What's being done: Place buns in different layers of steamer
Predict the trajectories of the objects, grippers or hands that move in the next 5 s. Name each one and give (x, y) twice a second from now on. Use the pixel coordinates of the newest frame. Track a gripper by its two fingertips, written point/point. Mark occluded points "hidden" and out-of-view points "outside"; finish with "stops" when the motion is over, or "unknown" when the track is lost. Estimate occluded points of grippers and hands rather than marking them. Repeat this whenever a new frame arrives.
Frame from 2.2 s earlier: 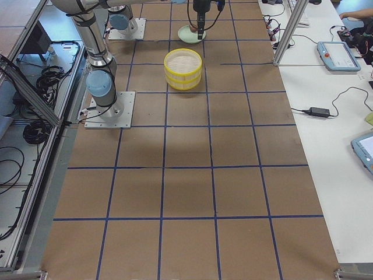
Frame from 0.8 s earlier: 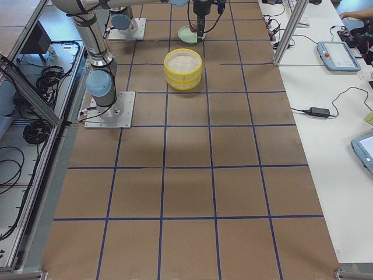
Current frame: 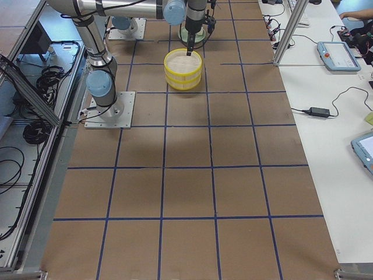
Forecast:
yellow steamer top layer: (183, 65) (183, 65) (183, 65) (184, 65) (186, 65) (188, 68) (190, 76) (193, 84) (190, 89) (190, 85) (191, 78)
white bun: (199, 32) (199, 32) (199, 32) (199, 28) (200, 20) (200, 15) (200, 21) (199, 26) hidden hidden hidden
robot's left gripper: (198, 20)/(198, 27) (200, 24)/(201, 31) (202, 26)/(202, 33) (200, 30)/(201, 33) (203, 25)/(203, 26) (202, 12)/(202, 13) (202, 16)/(202, 16) (201, 25)/(201, 25) (198, 43)/(198, 43) (193, 48)/(197, 51) (195, 40)/(200, 47)
robot's right gripper: (189, 44)/(188, 55) (188, 63)/(187, 74) (186, 68)/(185, 78) (185, 70)/(185, 79) (185, 73)/(185, 78) (185, 76)/(185, 77) (192, 77)/(191, 78) (194, 99)/(195, 100) (192, 104)/(193, 106) (192, 104)/(192, 105) (193, 101)/(193, 103)

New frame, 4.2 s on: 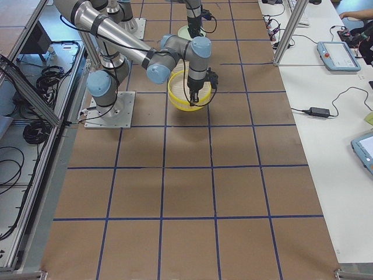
yellow steamer top layer: (189, 90) (190, 83) (191, 75) (191, 69) (190, 63) (189, 61) (188, 63) (187, 64) stops
robot's left gripper: (196, 45)/(197, 46) (191, 47)/(198, 52) (198, 33)/(202, 41) (199, 20)/(200, 28) (193, 20)/(195, 27) (190, 21)/(193, 28) (193, 23)/(195, 30) (193, 26)/(195, 31) (196, 25)/(196, 26) (198, 14)/(198, 15) (199, 19)/(199, 19)
robot's right gripper: (192, 104)/(192, 106) (192, 104)/(192, 105) (194, 97)/(194, 98) (193, 78)/(193, 79) (193, 71)/(193, 72) (191, 72)/(191, 73) (190, 73)/(191, 74) (189, 75)/(189, 76) (188, 76)/(188, 77) (189, 72)/(191, 78) (199, 50)/(200, 61)

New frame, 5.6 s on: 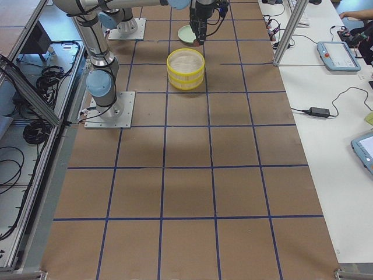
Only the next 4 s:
brown bun: (196, 43) (190, 50) (184, 58) (180, 58) (176, 58) stops
robot's left gripper: (198, 42)/(199, 42) (193, 50)/(198, 52) (192, 44)/(199, 49) (199, 33)/(204, 40) (202, 3)/(204, 10) outside outside stops

